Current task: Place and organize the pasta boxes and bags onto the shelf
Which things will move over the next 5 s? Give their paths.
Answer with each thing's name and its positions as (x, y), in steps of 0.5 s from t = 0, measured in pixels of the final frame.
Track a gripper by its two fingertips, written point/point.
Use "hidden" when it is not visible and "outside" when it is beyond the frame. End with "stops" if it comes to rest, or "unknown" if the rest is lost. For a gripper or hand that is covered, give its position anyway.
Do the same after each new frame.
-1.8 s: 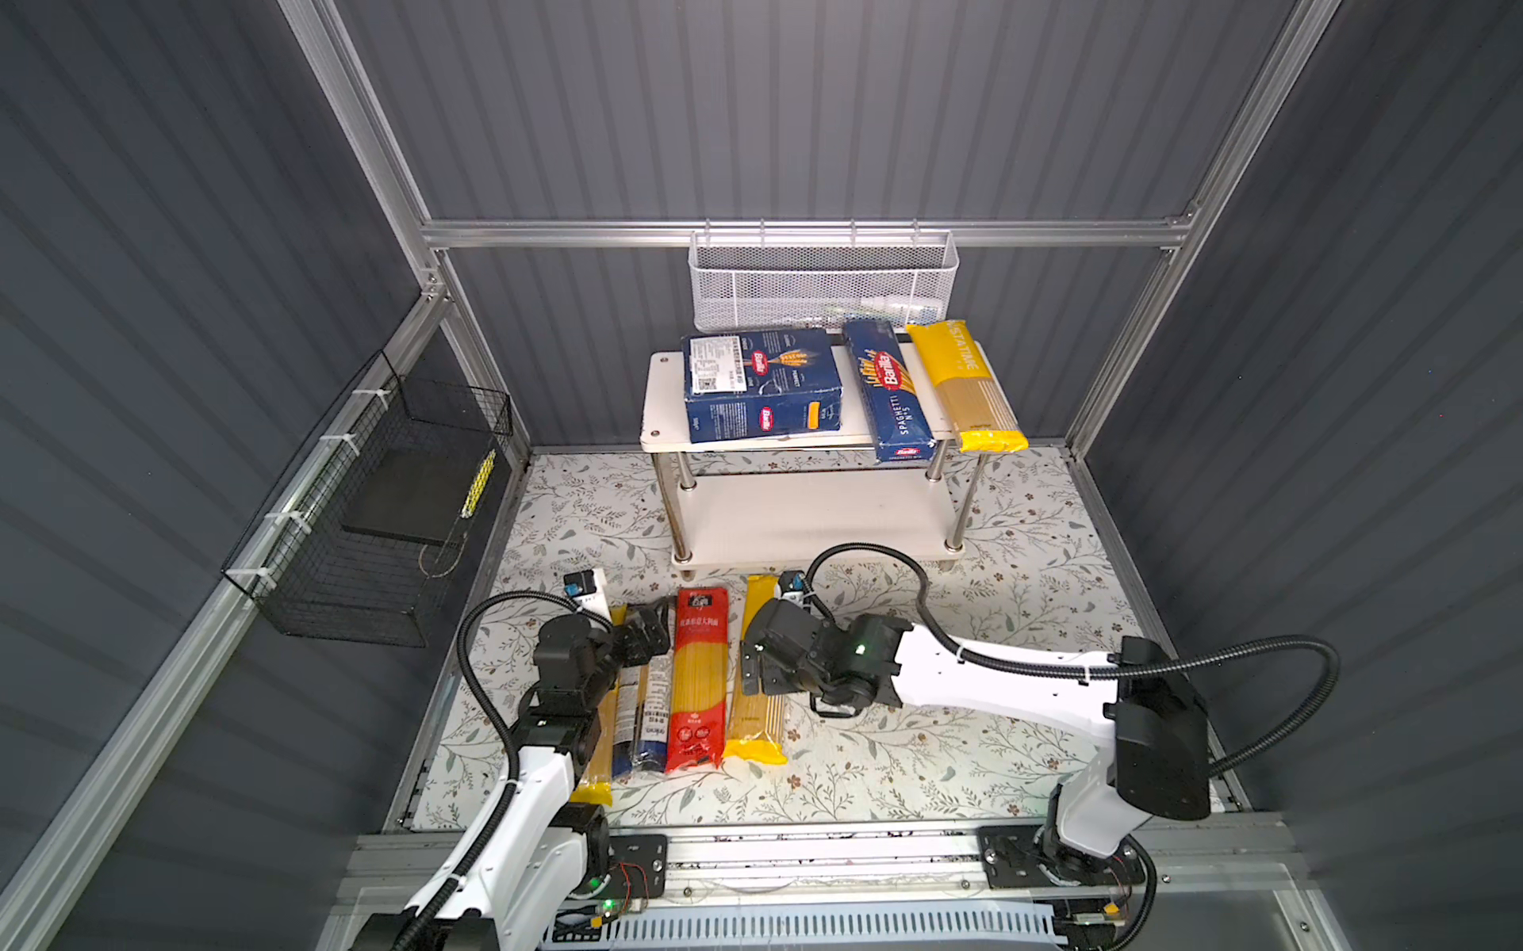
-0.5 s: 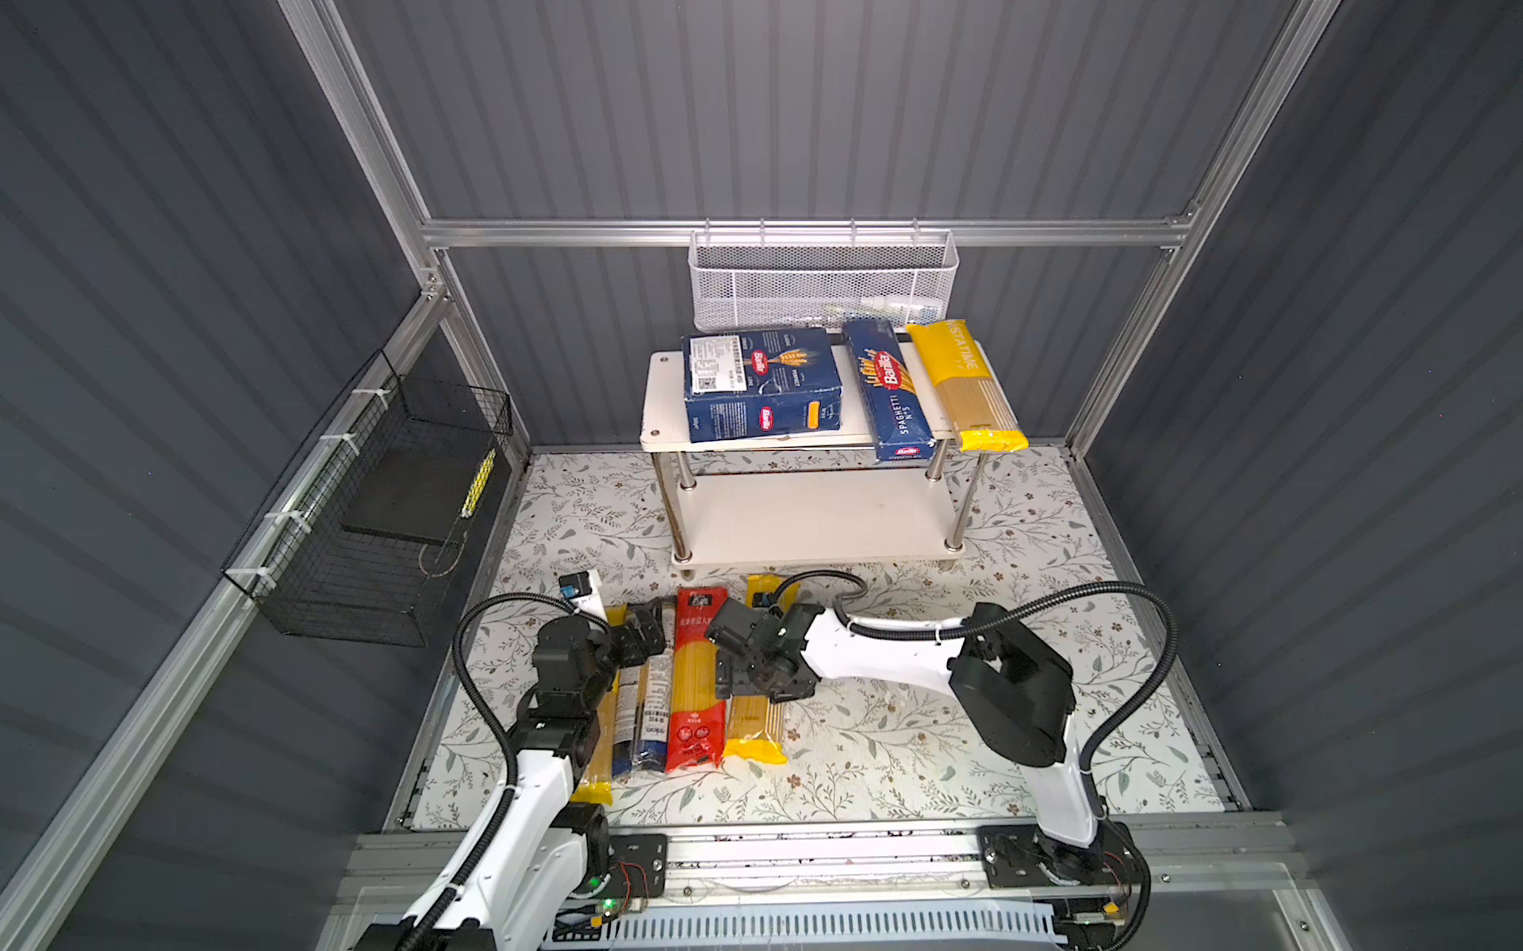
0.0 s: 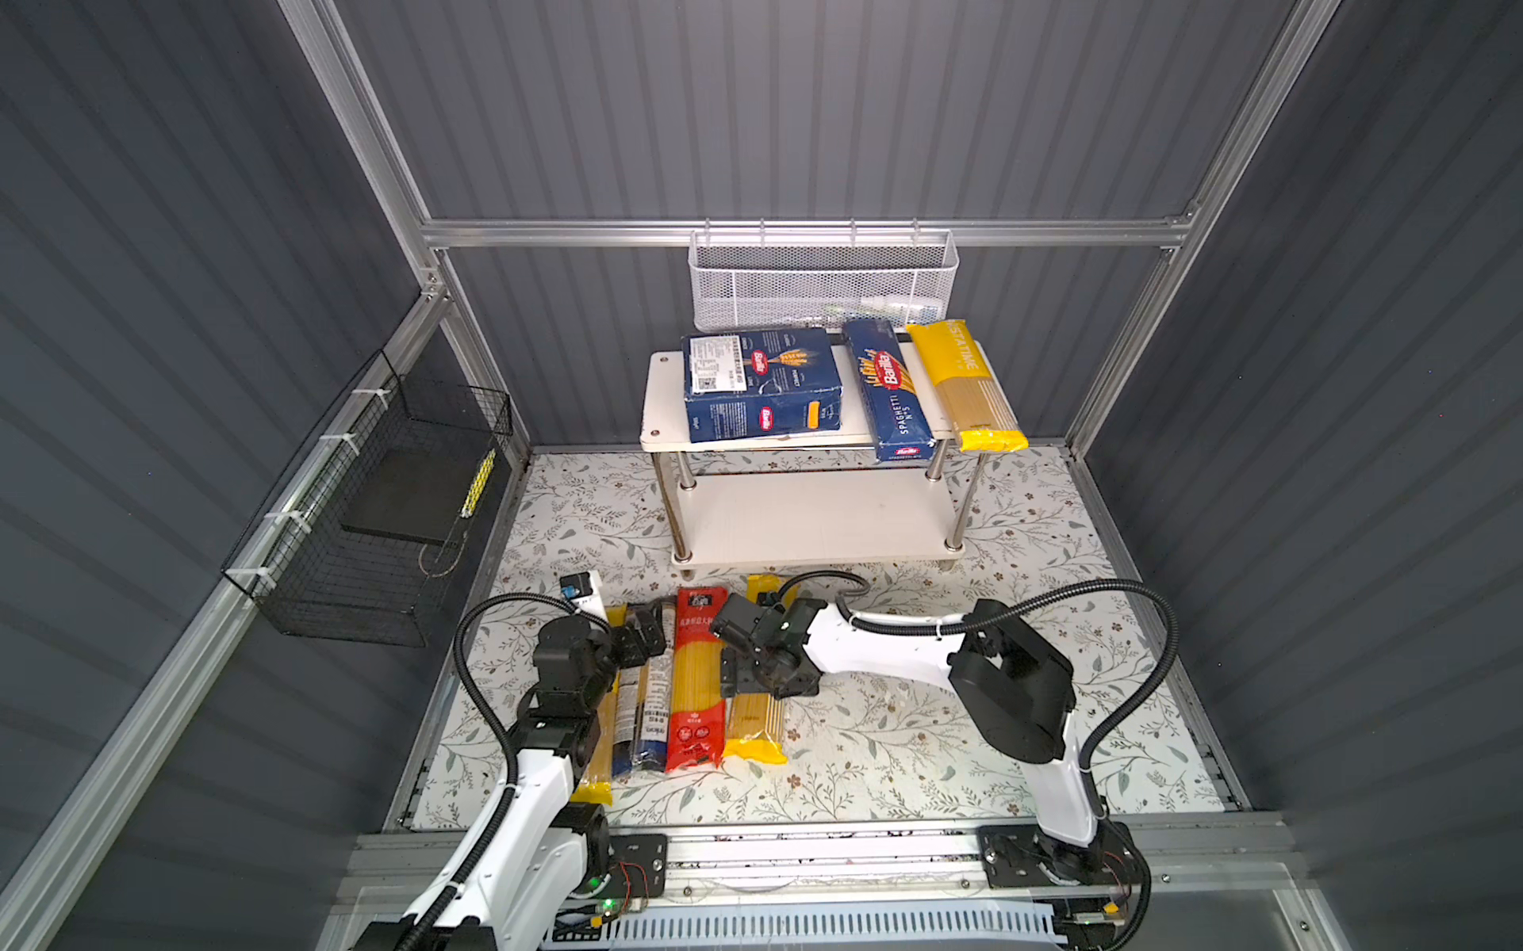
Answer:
yellow spaghetti bag: (759, 670) (781, 669) (795, 668) (795, 668) (795, 668) (795, 668) (795, 668) (795, 667) (795, 664) (802, 671) (818, 661)
right gripper: (728, 692)/(792, 692) (754, 700)/(814, 692) (770, 704)/(826, 688) (767, 699)/(823, 680) (764, 704)/(821, 685) (766, 704)/(821, 685) (773, 702)/(820, 688) (781, 701)/(819, 689) (785, 699)/(819, 689) (797, 707)/(828, 697) (815, 701)/(846, 693)

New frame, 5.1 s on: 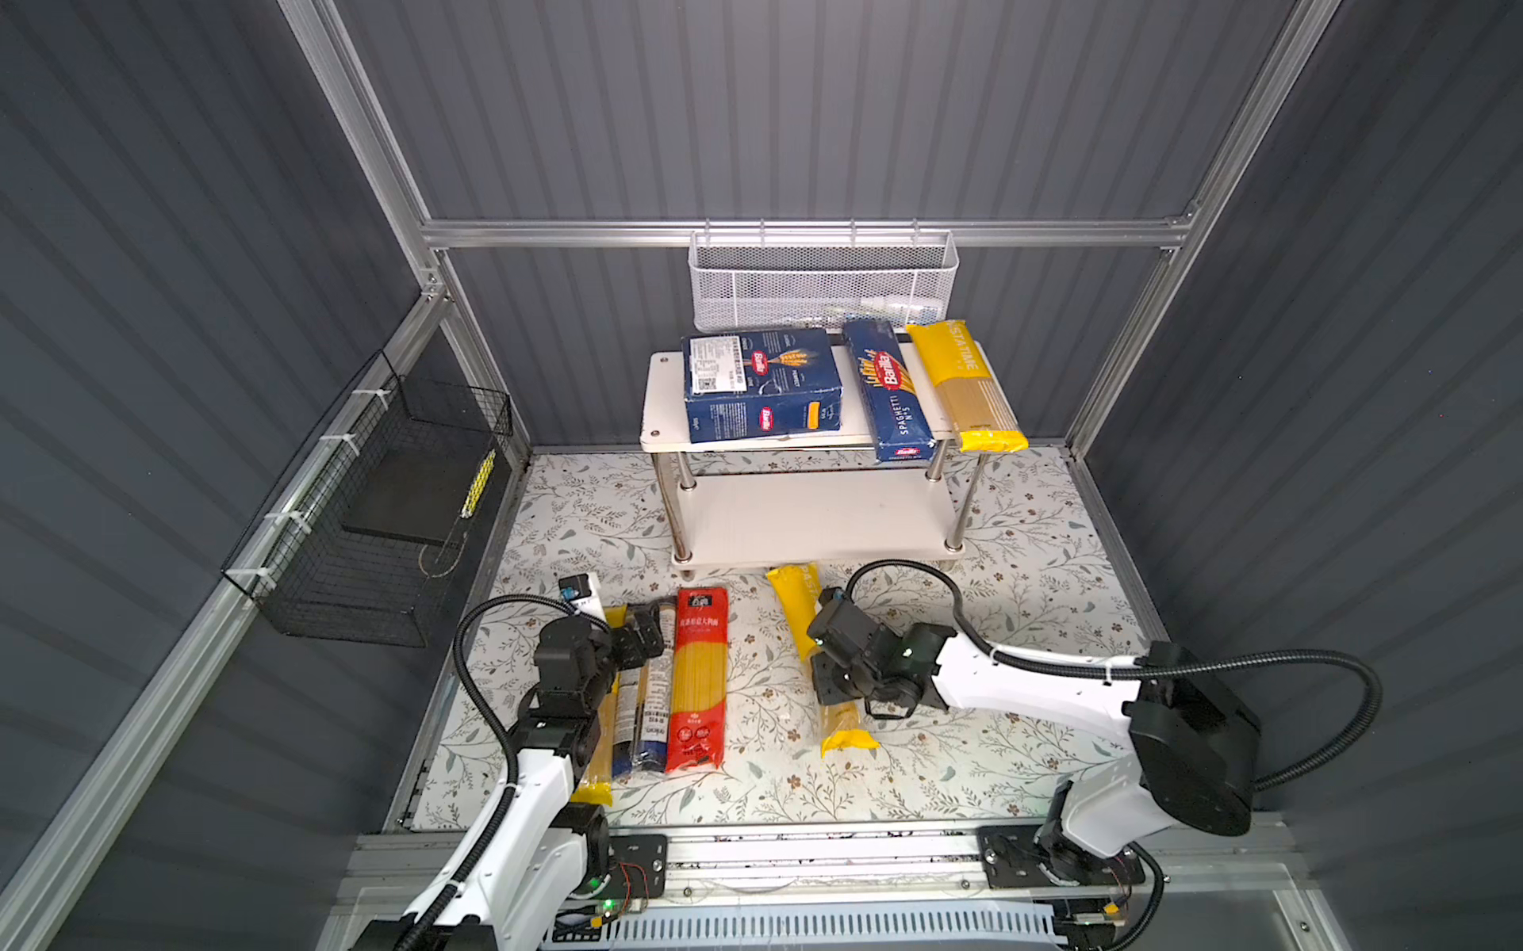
yellow spaghetti bag: (821, 659) (869, 616) (888, 591) (903, 567) (902, 554) stops
right gripper: (819, 699)/(850, 692) (864, 659)/(897, 654) (880, 630)/(913, 626) (891, 602)/(924, 600) (888, 587)/(921, 585) (888, 571)/(921, 569) (886, 547)/(925, 549) (902, 567)/(935, 573) (897, 636)/(911, 611) (864, 653)/(870, 622) (851, 646)/(856, 615)

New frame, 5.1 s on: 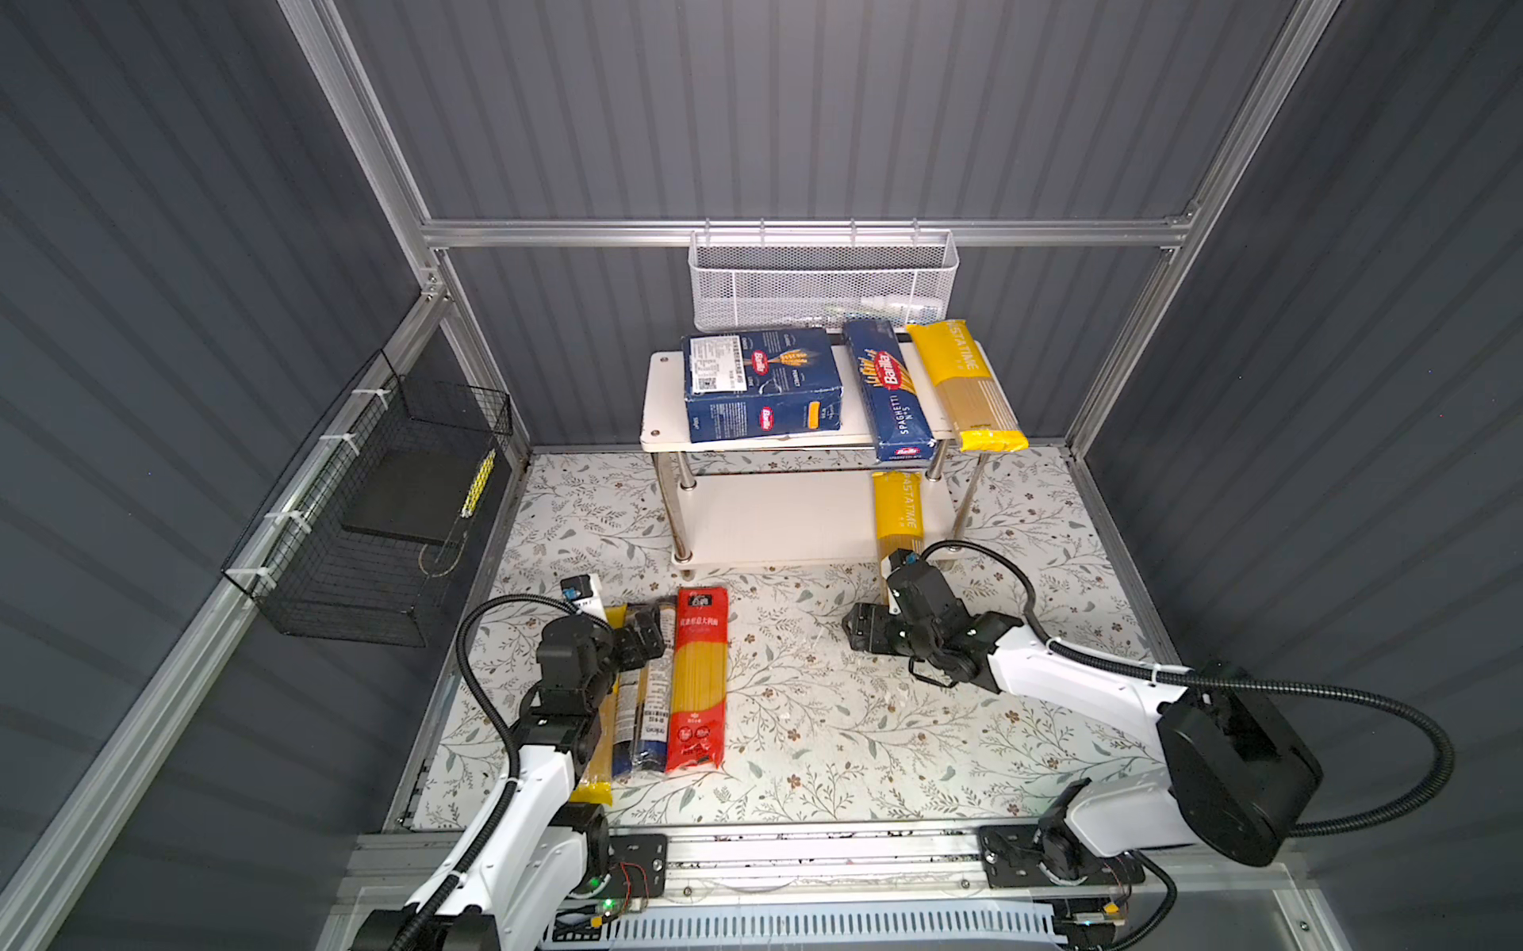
red spaghetti bag: (697, 678) (697, 678) (697, 678) (697, 678) (697, 678) (697, 678) (697, 678) (697, 678) (728, 680) stops
right gripper: (850, 644)/(854, 613) (852, 628)/(857, 597) (859, 606)/(864, 578) (861, 599)/(866, 568) (801, 645)/(804, 611) (716, 691)/(732, 664) (666, 706)/(712, 701) (673, 711)/(723, 706) (704, 725)/(759, 718) stops

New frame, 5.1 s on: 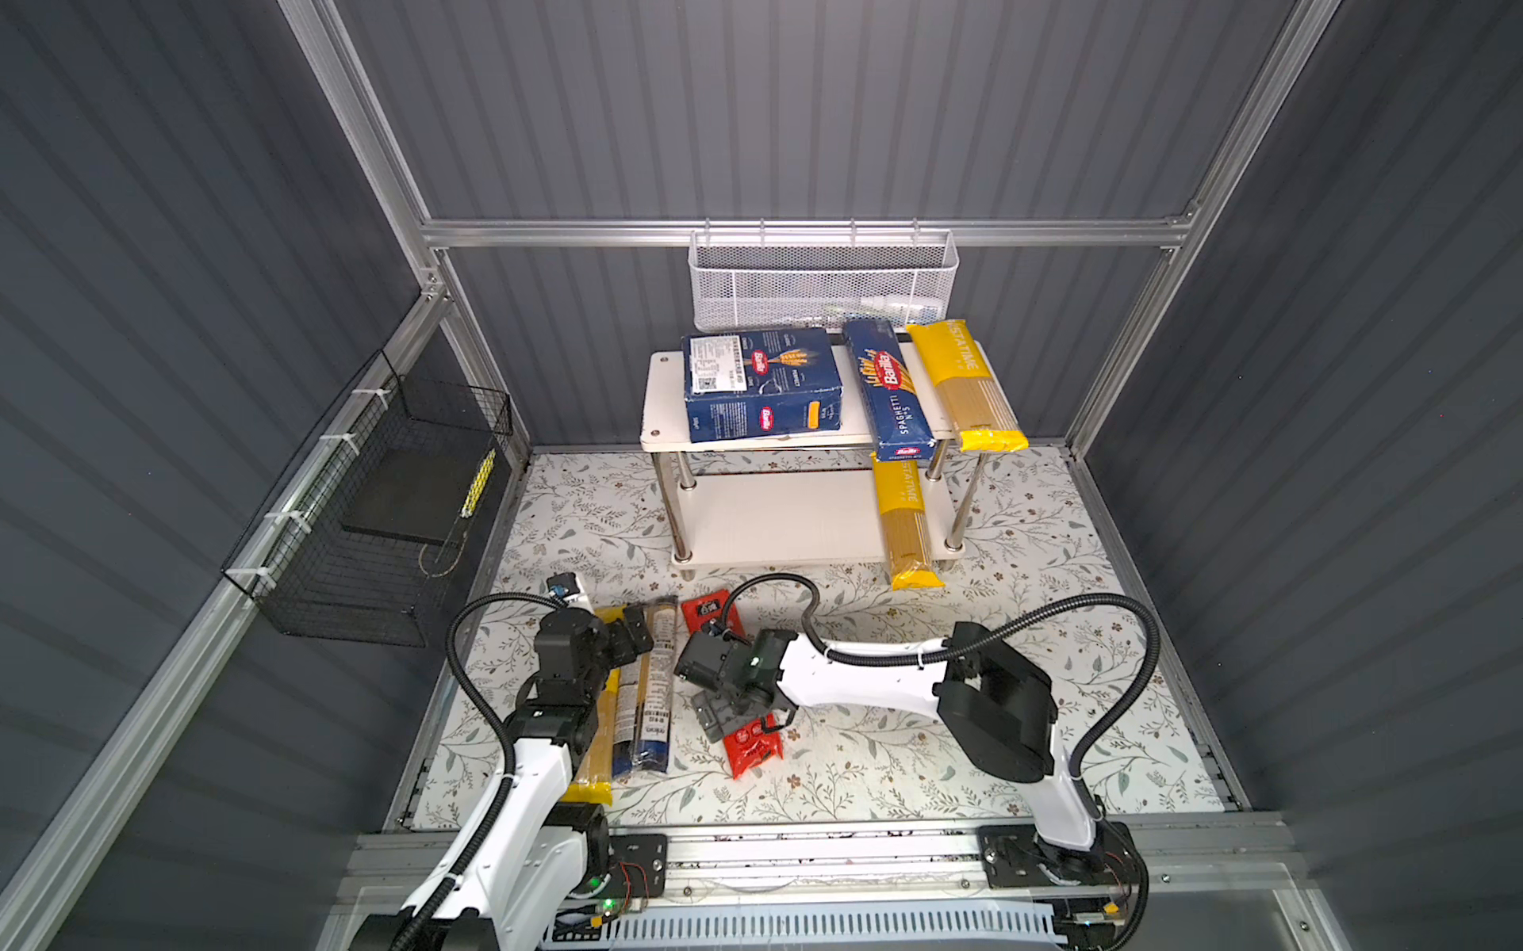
red spaghetti bag: (731, 680) (731, 680) (731, 680) (731, 680) (731, 680) (731, 678) (733, 675) (740, 680) (750, 684) (761, 681) (775, 664)
right gripper: (707, 735)/(759, 711) (707, 735)/(759, 711) (704, 730)/(759, 706) (706, 726)/(759, 704) (714, 721)/(757, 704) (723, 718)/(754, 704) (731, 716)/(761, 704) (740, 723)/(771, 711) (751, 727)/(782, 715) (764, 724)/(795, 713) (780, 707)/(811, 697)

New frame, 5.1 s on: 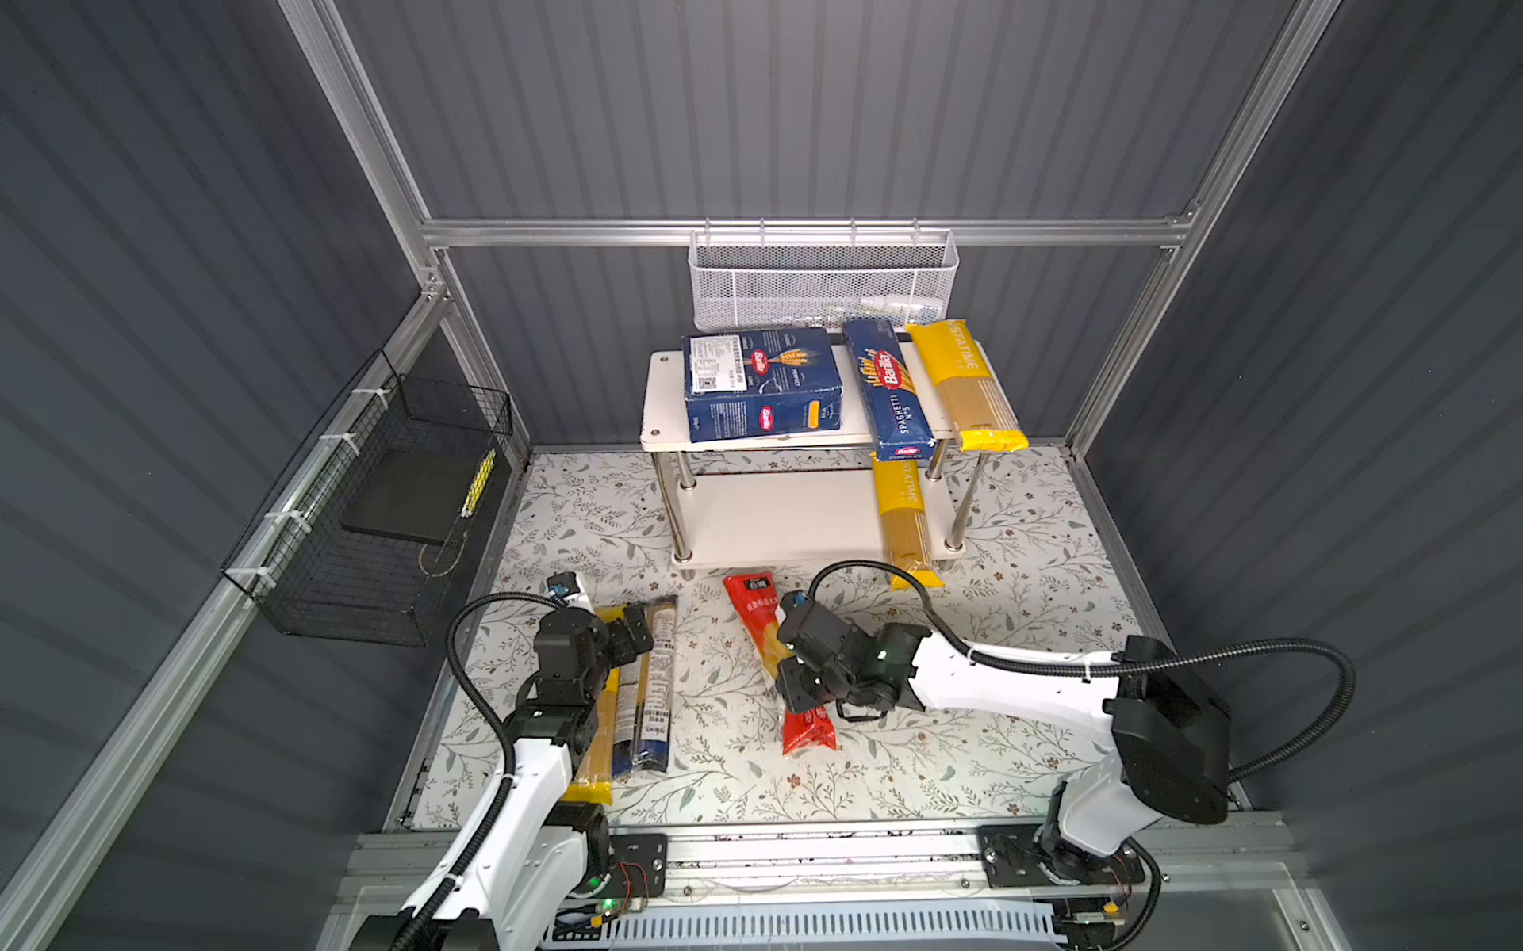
red spaghetti bag: (778, 661) (803, 631) (833, 590) (841, 568) (844, 547) (853, 536) stops
right gripper: (783, 704)/(814, 694) (805, 676)/(836, 670) (832, 636)/(862, 631) (837, 609)/(867, 605) (838, 583)/(869, 582) (843, 571)/(874, 571) (848, 564)/(880, 565) (850, 555)/(885, 553) (854, 582)/(872, 561) (858, 619)/(864, 586) (846, 636)/(849, 603)

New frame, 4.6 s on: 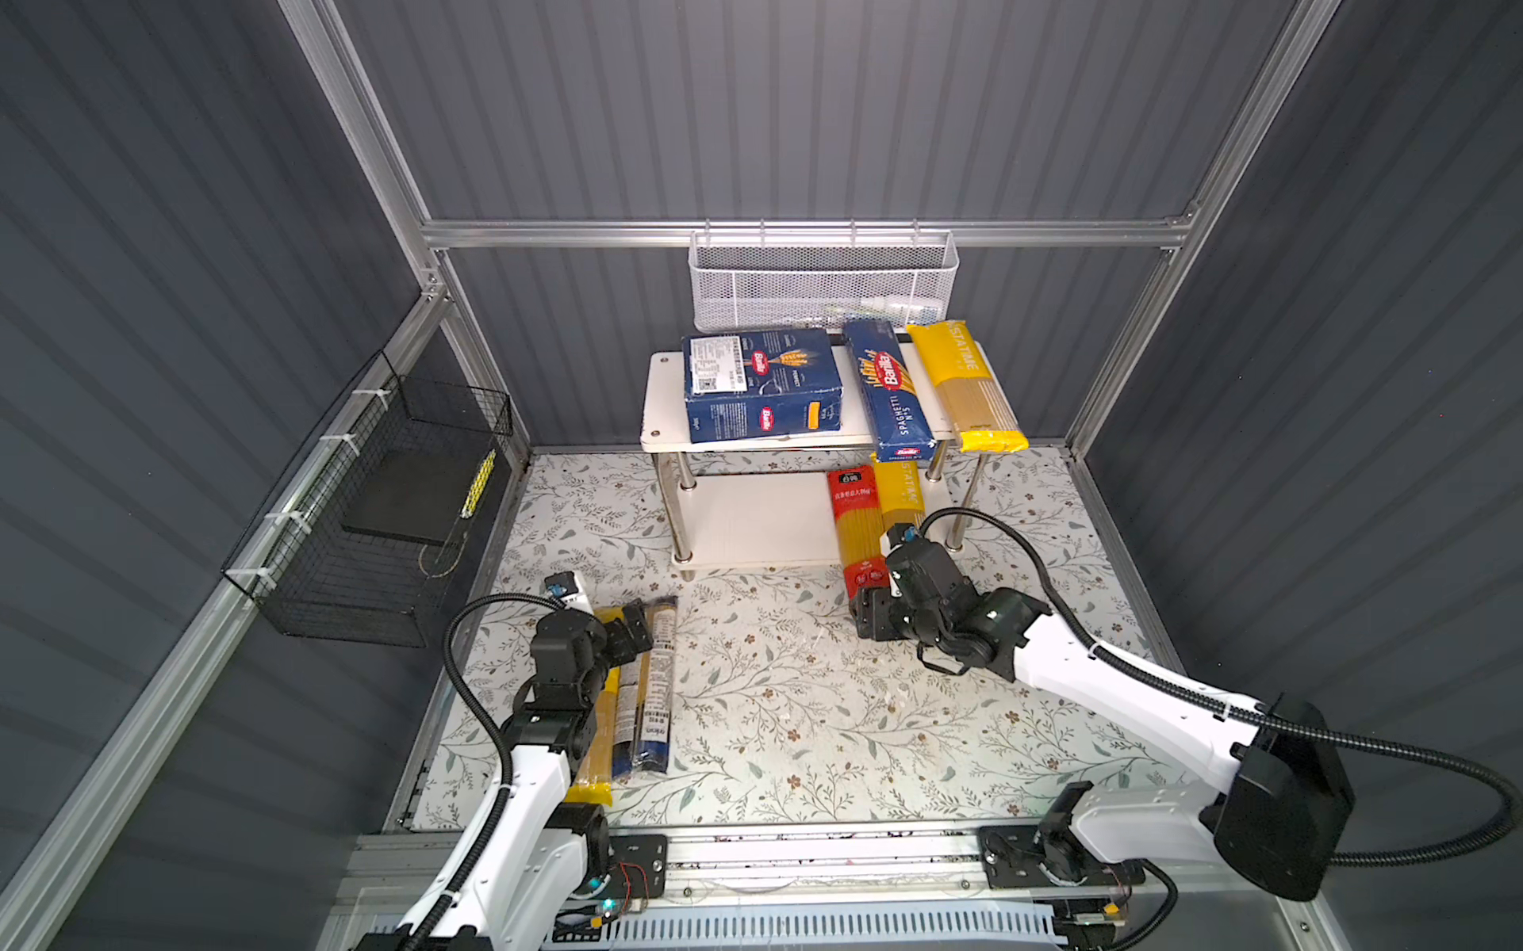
left gripper: (640, 604)/(652, 644) (640, 604)/(652, 644) (640, 604)/(652, 644) (640, 604)/(652, 644) (640, 604)/(652, 644) (640, 604)/(652, 644) (640, 604)/(652, 644) (632, 599)/(649, 638) (616, 600)/(638, 636) (599, 605)/(623, 637) (593, 605)/(619, 636)
right gripper: (859, 632)/(864, 599) (842, 638)/(844, 604) (829, 639)/(829, 606) (829, 626)/(829, 594) (826, 612)/(826, 581) (822, 600)/(822, 569) (818, 613)/(816, 580) (804, 662)/(796, 627) (744, 690)/(750, 666) (664, 702)/(694, 694) (630, 711)/(671, 711)

